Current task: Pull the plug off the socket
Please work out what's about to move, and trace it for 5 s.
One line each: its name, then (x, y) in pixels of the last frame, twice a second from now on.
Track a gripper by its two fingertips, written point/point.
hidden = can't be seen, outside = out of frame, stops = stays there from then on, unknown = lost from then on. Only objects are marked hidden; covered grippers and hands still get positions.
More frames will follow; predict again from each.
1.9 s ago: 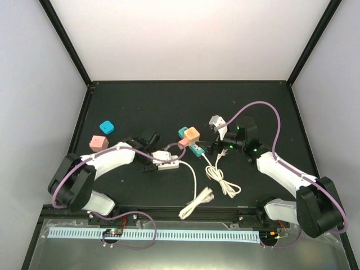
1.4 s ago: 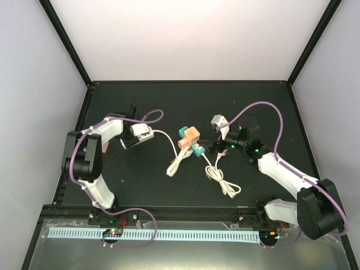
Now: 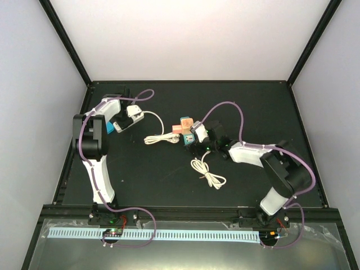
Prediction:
white power strip: (129, 122) (127, 120) (126, 119) (129, 118) (140, 118) (181, 126) (192, 129) (193, 129) (193, 129) (194, 129) (198, 128)
teal power strip: (188, 132) (191, 131) (194, 131) (187, 139) (173, 154) (167, 161) (165, 163) stops
orange cube adapter: (187, 125) (191, 125) (194, 124) (188, 133) (173, 149) (166, 157) (163, 158) stops
small pink plug: (177, 129) (181, 130) (185, 130) (180, 141) (167, 160) (162, 169) (159, 170) stops
left gripper: (123, 120)/(128, 128) (122, 118)/(127, 127) (120, 117)/(125, 125) (124, 116)/(129, 124) (134, 117)/(139, 124) (174, 123)/(178, 132) (178, 116)/(176, 125) (154, 120)/(150, 128) (135, 129)/(131, 138) (132, 133)/(128, 142) (132, 138)/(127, 147)
right gripper: (184, 144)/(195, 141) (189, 144)/(199, 140) (194, 143)/(203, 138) (191, 151)/(199, 145) (181, 165)/(187, 157) (177, 171)/(181, 162) (175, 172)/(180, 163) (174, 173)/(180, 163) (175, 161)/(183, 161) (172, 149)/(179, 156) (169, 144)/(175, 151)

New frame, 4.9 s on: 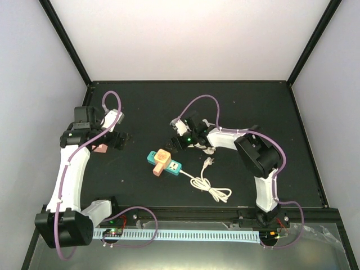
white power strip: (196, 129) (214, 125) (227, 123) (231, 122) stops
teal power strip: (164, 163) (164, 163) (164, 163) (167, 160) (175, 154) (182, 151) (183, 150) (182, 149) (181, 148) stops
orange cube adapter: (163, 157) (163, 157) (163, 157) (166, 155) (174, 149) (181, 144) (182, 144) (181, 143) (179, 143) (178, 143) (176, 143)
small pink plug: (158, 170) (158, 170) (158, 170) (160, 166) (165, 157) (171, 150) (172, 150) (171, 149) (170, 148) stops
left gripper: (132, 136)/(128, 146) (132, 147)/(126, 156) (136, 157)/(130, 165) (150, 155)/(144, 161) (161, 141)/(156, 146) (161, 130)/(157, 137) (161, 151)/(155, 157) (167, 150)/(166, 158) (169, 145)/(170, 153) (168, 146)/(170, 153) (166, 146)/(168, 154)
right gripper: (165, 146)/(172, 152) (194, 135)/(198, 141) (210, 130)/(214, 135) (208, 134)/(212, 140) (207, 137)/(211, 143) (201, 139)/(205, 144) (183, 140)/(189, 145) (180, 143)/(186, 147) stops

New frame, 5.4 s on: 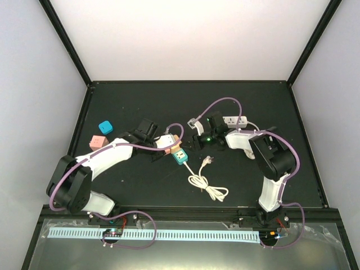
teal power strip: (177, 150) (179, 150) (178, 150) (178, 150) (177, 150) (176, 149) (175, 149) (176, 147) (182, 139) stops
orange cube adapter: (174, 143) (177, 143) (177, 143) (177, 142) (177, 141) (176, 141) (175, 141) (175, 139) (181, 133) stops
small pink plug: (166, 150) (168, 150) (168, 150) (168, 149) (168, 149) (167, 149) (166, 150) (164, 154) (157, 162) (140, 152) (123, 137)
left gripper: (164, 147)/(167, 155) (166, 147)/(169, 154) (166, 146)/(169, 154) (166, 146)/(169, 153) (166, 145)/(169, 152) (165, 146)/(168, 153) (164, 146)/(166, 154) (162, 150)/(164, 158) (156, 158)/(156, 166) (141, 148)/(139, 156) (124, 133)/(122, 141)
right gripper: (182, 146)/(187, 150) (176, 149)/(184, 151) (175, 149)/(184, 150) (175, 150)/(184, 149) (175, 150)/(184, 148) (173, 150)/(182, 148) (172, 150)/(181, 147) (173, 148)/(182, 146) (178, 140)/(187, 139) stops

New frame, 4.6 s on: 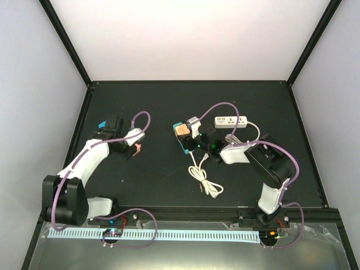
teal power strip: (183, 138) (183, 138) (183, 138) (183, 138) (182, 139) (177, 143) (164, 157) (161, 162) (160, 163) (160, 165) (160, 167)
orange cube adapter: (183, 132) (183, 132) (183, 132) (183, 132) (182, 132) (176, 136) (162, 152) (159, 158) (159, 159) (159, 160) (158, 163)
small pink plug: (136, 149) (120, 135) (115, 132) (114, 132) hidden hidden hidden (114, 132) (114, 132) hidden (114, 132)
left gripper: (137, 146)/(135, 154) (122, 132)/(120, 140) (118, 129)/(116, 138) (121, 129)/(117, 140) (130, 132)/(124, 142) (133, 133)/(126, 143) (138, 143)/(127, 153) (142, 156)/(129, 165) (146, 160)/(134, 170) (150, 160)/(140, 172) (154, 160)/(146, 174)
right gripper: (179, 138)/(188, 137) (179, 138)/(188, 137) (179, 138)/(188, 137) (179, 138)/(188, 137) (178, 139)/(188, 138) (173, 143)/(183, 141) (162, 160)/(170, 155) (162, 169)/(171, 161) (167, 174)/(175, 162) stops

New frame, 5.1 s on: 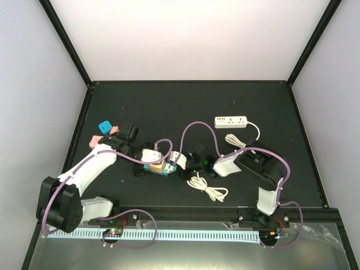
left gripper: (155, 160)/(147, 174) (158, 159)/(154, 172) (157, 159)/(156, 171) (156, 159)/(154, 172) (159, 160)/(156, 173) (162, 161)/(159, 174) (163, 161)/(160, 174) (161, 162)/(157, 176) (160, 162)/(158, 175) (160, 161)/(159, 174) (158, 163)/(156, 175)

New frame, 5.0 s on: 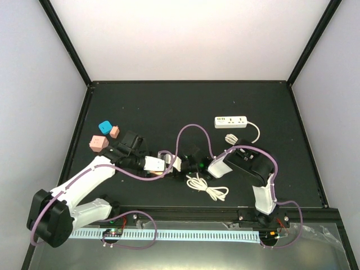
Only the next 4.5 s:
teal power strip: (156, 169) (157, 168) (159, 167) (160, 166) (161, 166) (162, 165) (164, 157) (172, 145) (182, 135) (187, 136)
orange cube adapter: (156, 169) (151, 159) (129, 158) (107, 162) (99, 166) (105, 166) stops
left gripper: (158, 163)/(156, 175) (153, 153)/(150, 165) (132, 153)/(130, 165) (111, 156)/(109, 169) (103, 160)/(101, 172) (107, 160)/(105, 175) (117, 152)/(116, 166) (125, 146)/(121, 157) (129, 144)/(122, 155) (131, 146)/(122, 156)
right gripper: (164, 175)/(167, 164) (164, 175)/(168, 164) (166, 174)/(169, 162) (167, 173)/(170, 161) (167, 172)/(171, 161) (168, 172)/(171, 160) (169, 165)/(174, 154) (174, 153)/(181, 144) (182, 144)/(191, 138) (184, 147)/(196, 143)

